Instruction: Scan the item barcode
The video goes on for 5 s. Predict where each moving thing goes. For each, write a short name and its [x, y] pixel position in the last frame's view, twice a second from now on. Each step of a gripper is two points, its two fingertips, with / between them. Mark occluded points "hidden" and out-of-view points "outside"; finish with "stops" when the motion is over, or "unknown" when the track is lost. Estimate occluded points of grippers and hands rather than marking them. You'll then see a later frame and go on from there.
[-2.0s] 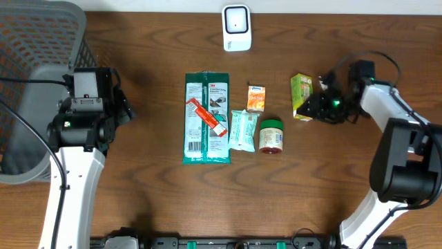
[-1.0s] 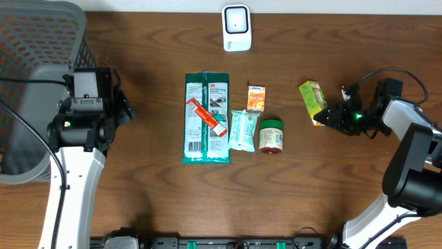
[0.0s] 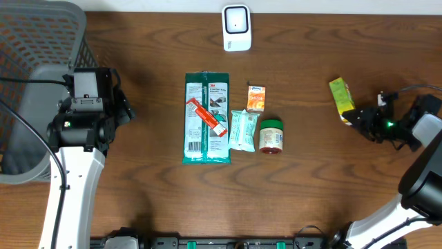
green and yellow drink carton: [343, 101] [362, 102] [354, 95] [331, 76] [291, 49] [244, 41] [195, 64] [192, 65] stops
robot's right gripper: [346, 115]/[352, 122] [364, 114]/[367, 123] [363, 106]/[364, 114] [352, 95]/[352, 101] [298, 48]/[298, 53] [272, 5]/[273, 14] [250, 6]/[252, 17] [219, 44]/[240, 54] [156, 54]/[189, 43] [159, 76]/[186, 66] [188, 90]/[216, 81]

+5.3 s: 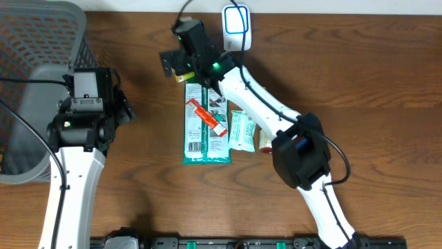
green and yellow drink carton: [192, 65] [192, 65] [194, 66] [197, 67] [200, 67] [206, 66] [208, 66] [208, 66] hidden hidden hidden
large green and white 3M pouch: [207, 118] [207, 118] [209, 121] [209, 123] [209, 124] [212, 126] [214, 127] [214, 127] [214, 127] [215, 128] [217, 130]
red stick sachet: [207, 117] [207, 117] [209, 120] [209, 123] [210, 124] [212, 126] [213, 126] [213, 126] [213, 126] [214, 127] [215, 129]
robot's right gripper: [162, 58]/[192, 49] [146, 72]/[173, 61] [174, 86]/[202, 76] [170, 66]/[199, 54] [143, 78]/[169, 64] [177, 108]/[203, 94] [176, 99]/[203, 86] [182, 52]/[206, 63] [189, 63]/[205, 79] [198, 71]/[212, 80] [207, 72]/[227, 82]

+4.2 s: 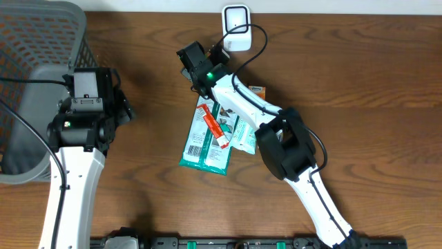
green and yellow drink carton: hidden hidden [214, 68] [214, 68] hidden hidden hidden hidden [225, 23] [237, 17] [247, 12]
small orange tissue pack: [256, 98] hidden hidden [261, 101] [265, 103] [268, 104] stops
robot's right gripper: [193, 66]/[206, 78] [207, 76]/[223, 83] [206, 72]/[227, 82] [197, 68]/[220, 79] [205, 76]/[222, 82] [212, 82]/[224, 81] [211, 81]/[223, 76] [218, 61]/[230, 55] [236, 28]/[248, 20] [244, 26]/[250, 18] [246, 27]/[252, 20]

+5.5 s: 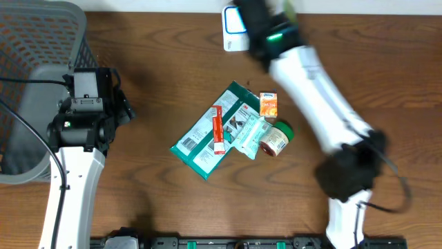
green and yellow drink carton: [287, 12] [369, 75] [375, 117] [375, 117] [378, 117] [383, 118] [382, 116] stops
robot's right gripper: [283, 31]/[290, 27] [369, 75]/[378, 77] [369, 101]/[401, 113] [366, 108]/[372, 111] [360, 124]/[370, 128] [312, 106]/[334, 123] [273, 109]/[295, 125] [272, 120]/[297, 136] [269, 125]/[291, 139] [269, 128]/[290, 139] [268, 131]/[287, 139]

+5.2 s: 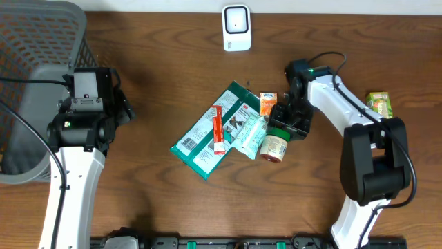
jar with green lid: [275, 145] [286, 139] [298, 138] stops
robot's right gripper: [269, 130]/[287, 138] [283, 123]/[302, 128] [286, 125]/[317, 131] stops

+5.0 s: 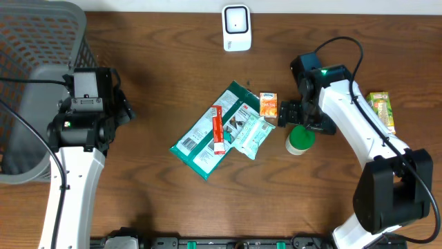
jar with green lid: [300, 140] [300, 140] [300, 140] [300, 140] [300, 140] [298, 136] [293, 130] [288, 130] stops
robot's right gripper: [285, 125]/[319, 131] [285, 125]/[319, 131] [286, 122]/[320, 128] [288, 128]/[321, 122] [290, 141]/[316, 124] [294, 141]/[307, 131] [285, 125]/[303, 126] [270, 122]/[301, 125] [277, 131]/[297, 127] [276, 136]/[307, 130] [273, 128]/[299, 124]

